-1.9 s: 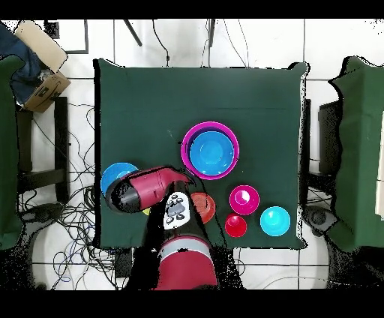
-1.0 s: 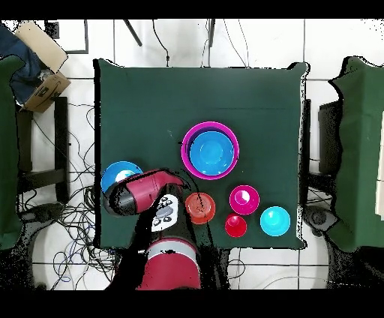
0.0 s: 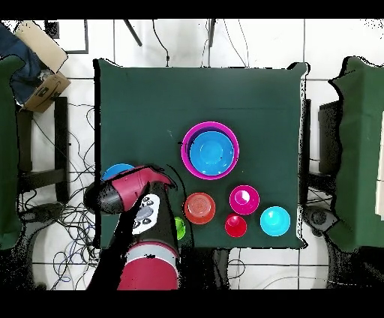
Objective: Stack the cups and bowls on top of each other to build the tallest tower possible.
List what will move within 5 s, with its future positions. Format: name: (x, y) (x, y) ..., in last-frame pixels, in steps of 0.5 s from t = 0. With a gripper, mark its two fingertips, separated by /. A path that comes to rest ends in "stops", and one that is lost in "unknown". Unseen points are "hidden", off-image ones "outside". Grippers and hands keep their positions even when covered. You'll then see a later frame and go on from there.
blue bowl: (121, 185) (127, 181) (134, 180) (130, 176) (119, 170) (120, 176) stops
gripper: (137, 174)/(147, 170) (146, 174)/(156, 170) (156, 181)/(165, 178) (154, 185)/(164, 182) (153, 184)/(163, 181) (151, 179)/(162, 176) (150, 180)/(161, 177) (145, 181)/(156, 178) (136, 178)/(147, 175) (126, 153)/(138, 151) (134, 137)/(147, 135)

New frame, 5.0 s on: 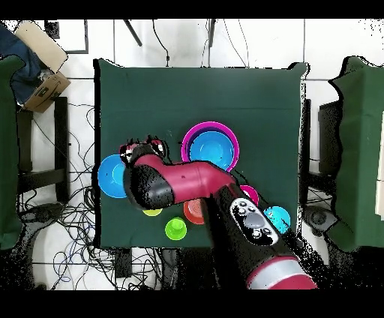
gripper: (136, 138)/(150, 135) (124, 149)/(137, 145) (93, 163)/(106, 157) (104, 161)/(116, 154) (131, 155)/(143, 149) (129, 161)/(141, 155) (115, 170)/(126, 163) (128, 167)/(139, 161) (141, 164)/(153, 158) (135, 173)/(145, 166) (132, 178)/(142, 171)

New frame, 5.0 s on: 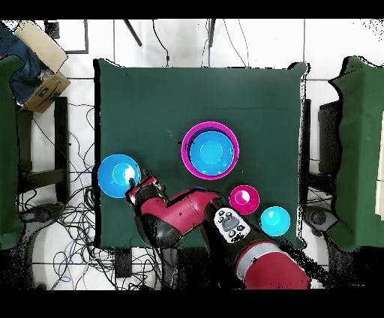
gripper: (132, 178)/(142, 171) (137, 179)/(147, 173) (138, 181)/(148, 174) (137, 189)/(146, 182) (139, 189)/(148, 182) (146, 193)/(155, 187) (147, 185)/(158, 181) (146, 178)/(157, 176) (148, 171)/(159, 170) (154, 166)/(167, 165) (143, 166)/(156, 165)

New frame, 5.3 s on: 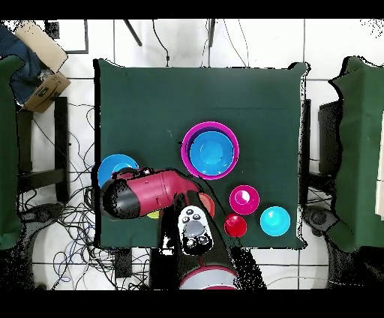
gripper: (131, 169)/(144, 167) (133, 166)/(146, 165) (141, 161)/(153, 159) (145, 164)/(157, 162) (143, 173)/(154, 171) (137, 177)/(148, 174) (142, 176)/(153, 174) (144, 178)/(154, 175) (139, 178)/(150, 174) (133, 171)/(143, 168) (131, 171)/(142, 168)

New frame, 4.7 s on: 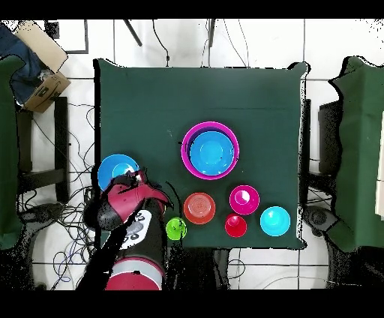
blue bowl: (119, 176) (119, 176) (128, 181) (128, 180) (126, 180) (126, 180) (125, 179) (126, 170) (127, 156) (132, 141) (165, 137)
gripper: (130, 170)/(141, 167) (138, 175)/(148, 173) (142, 178)/(151, 175) (141, 176)/(151, 174) (143, 173)/(149, 172) (143, 171)/(146, 170) (143, 170)/(146, 170) (144, 162)/(144, 162) (148, 155)/(148, 155) (155, 145)/(155, 145) (192, 136)/(192, 136)

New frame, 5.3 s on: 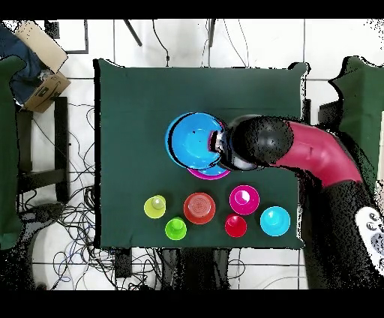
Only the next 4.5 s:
blue bowl: (195, 140) (196, 154) (187, 162) (188, 168) (191, 170) (193, 170) (196, 173) (200, 178) (199, 177) (199, 169)
gripper: (225, 145)/(225, 145) (223, 157)/(223, 157) (209, 161)/(209, 161) (211, 167)/(211, 167) (216, 168)/(216, 168) (215, 166)/(215, 166) (217, 170)/(217, 170) (222, 175)/(222, 175) (219, 174)/(219, 174) (220, 160)/(220, 160)

